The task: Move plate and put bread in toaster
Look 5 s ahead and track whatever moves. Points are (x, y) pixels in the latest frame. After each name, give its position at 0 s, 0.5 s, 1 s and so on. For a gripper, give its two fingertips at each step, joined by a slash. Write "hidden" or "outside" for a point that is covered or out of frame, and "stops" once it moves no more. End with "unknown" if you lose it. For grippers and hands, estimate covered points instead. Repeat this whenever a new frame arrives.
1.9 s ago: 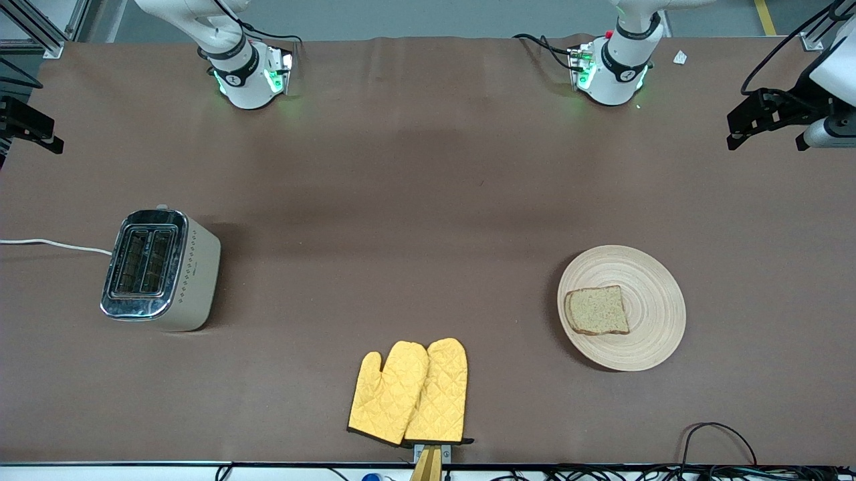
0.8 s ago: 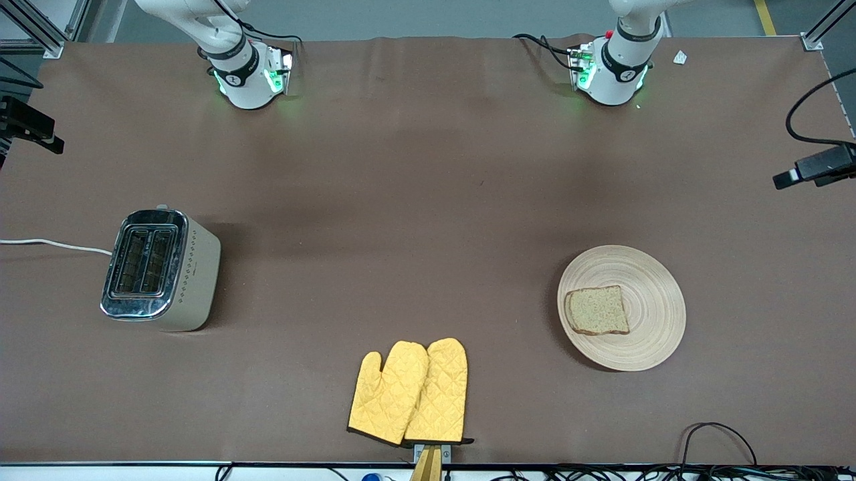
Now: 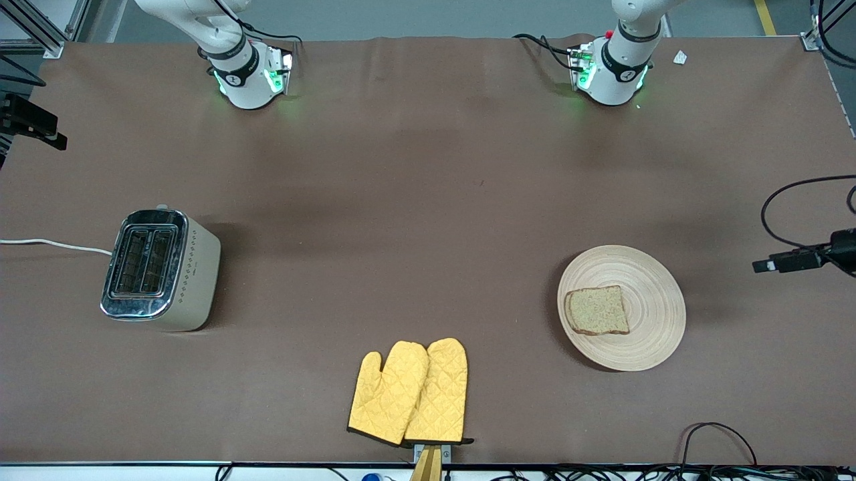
round wooden plate: (621, 307) (621, 307) (621, 307) (621, 307) (621, 307) (621, 307) (621, 307) (599, 297) (525, 286) (449, 273) (405, 266)
slice of bread: (597, 310) (597, 310) (597, 310) (597, 310) (597, 310) (597, 310) (595, 311) (572, 298) (500, 283) (425, 270) (383, 264)
robot's left gripper: (756, 267)/(772, 259) (724, 287)/(731, 285) (696, 296)/(699, 296) (681, 304)/(684, 305) (677, 304)/(679, 305) (674, 305)/(675, 306) (672, 305)/(672, 306) (654, 301)/(654, 302) (585, 293)/(585, 295) (496, 286)/(497, 287) (449, 278)/(450, 279)
robot's right gripper: (1, 147)/(63, 144) (2, 147)/(64, 144) (2, 147)/(65, 144) (2, 147)/(65, 144) (2, 147)/(65, 144) (2, 147)/(65, 144) (0, 147)/(63, 144) (2, 148)/(64, 145) (1, 149)/(63, 146) (87, 195)/(141, 188) (190, 238)/(233, 236)

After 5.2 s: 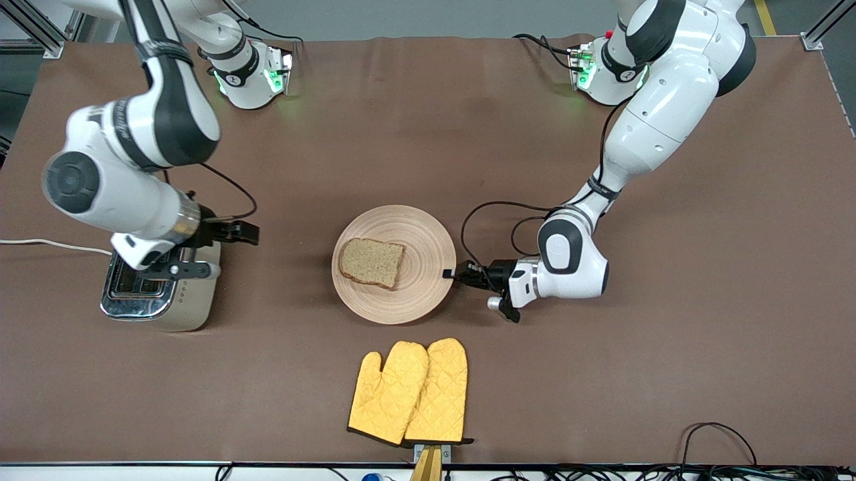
slice of bread: (372, 263) (372, 262) (372, 262) (372, 262) (372, 262) (372, 262) (372, 262) (373, 263) (372, 262) (322, 251) (259, 248)
robot's left gripper: (442, 274)/(444, 275) (440, 273)/(446, 277) (452, 287)/(472, 293) (496, 272)/(532, 273) (592, 247)/(642, 246) (709, 212)/(764, 201) (741, 184)/(800, 175) (743, 182)/(803, 174) (740, 164)/(802, 157) (746, 156)/(808, 148) (743, 163)/(804, 156)
robot's right gripper: (213, 242)/(255, 241) (260, 260)/(299, 260) (314, 253)/(341, 256) (327, 248)/(351, 252) (336, 248)/(358, 252) (339, 250)/(355, 253) (341, 251)/(353, 253) (344, 252)/(350, 253) (345, 248)/(346, 248) (309, 231)/(310, 231) (238, 229)/(240, 230)

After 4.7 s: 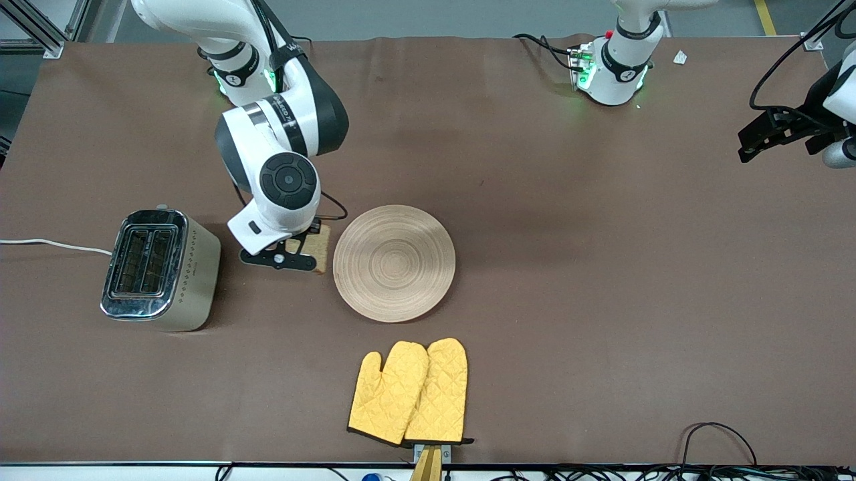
slice of bread: (304, 247) (232, 248) (160, 250) hidden hidden hidden hidden hidden hidden hidden (147, 267)
robot's left gripper: (744, 157)/(805, 150) (742, 166)/(803, 159) (741, 169)/(802, 163) (740, 169)/(801, 163) (740, 167)/(802, 165) (736, 167)/(798, 165) (741, 167)/(803, 165) (741, 167)/(803, 165) (740, 167)/(802, 165) (735, 165)/(797, 164) (726, 162)/(786, 163)
robot's right gripper: (282, 230)/(284, 230) (196, 229)/(197, 229) (119, 218)/(120, 218) (99, 230)/(101, 230) (104, 240)/(105, 240) (105, 247)/(106, 247) (111, 253)/(113, 253) (125, 256)/(154, 260) (127, 214)/(182, 226) (67, 185)/(125, 197) (16, 152)/(76, 158)

